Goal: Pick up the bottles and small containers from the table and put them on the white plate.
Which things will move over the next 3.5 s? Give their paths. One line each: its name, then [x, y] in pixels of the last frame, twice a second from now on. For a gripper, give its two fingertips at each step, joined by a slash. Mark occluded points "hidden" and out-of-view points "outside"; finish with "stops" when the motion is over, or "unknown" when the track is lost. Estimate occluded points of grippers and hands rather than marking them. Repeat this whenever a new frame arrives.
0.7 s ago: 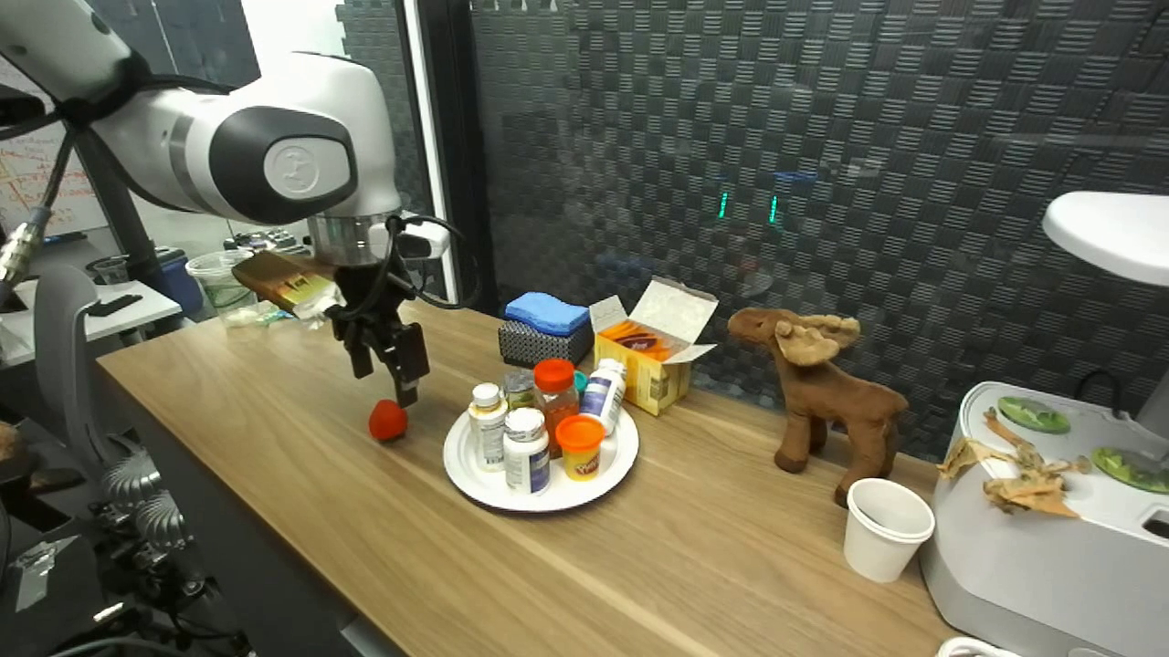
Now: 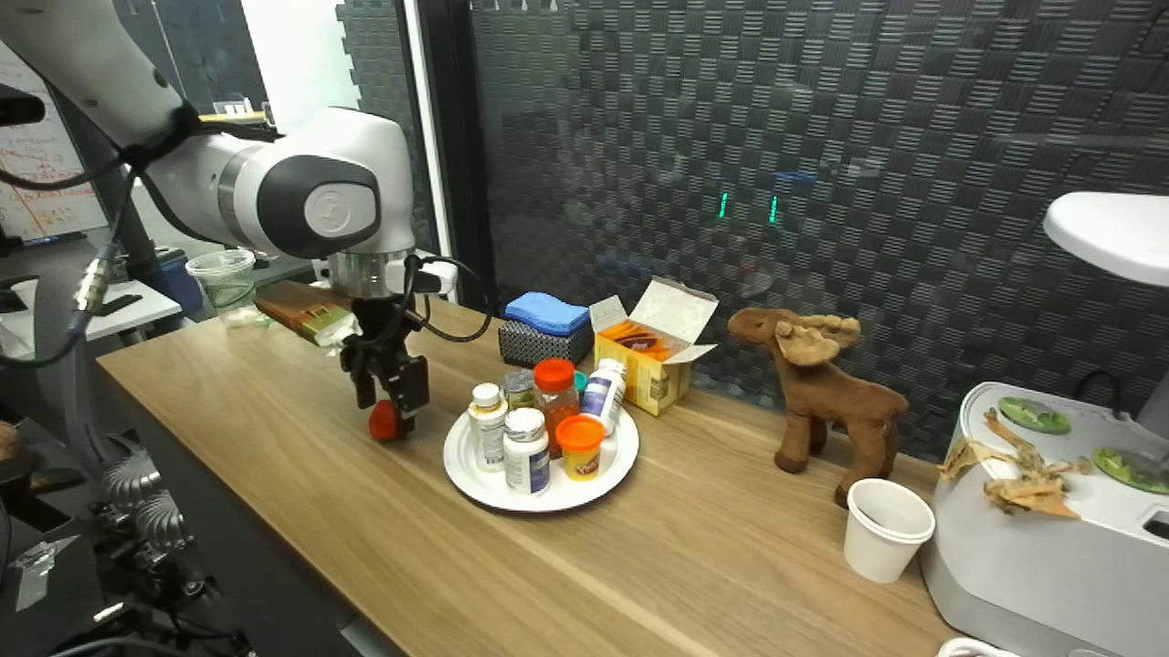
red toy strawberry: [387, 422] [386, 410] [400, 402] [437, 400] [474, 397] hidden hidden hidden
gripper: [406, 429]/[367, 405] [393, 431]/[374, 419] [428, 399]/[414, 391] [474, 383]/[464, 376] [491, 387]/[481, 381] [495, 375]/[476, 368] [464, 340]/[438, 338] [332, 260]/[296, 247]

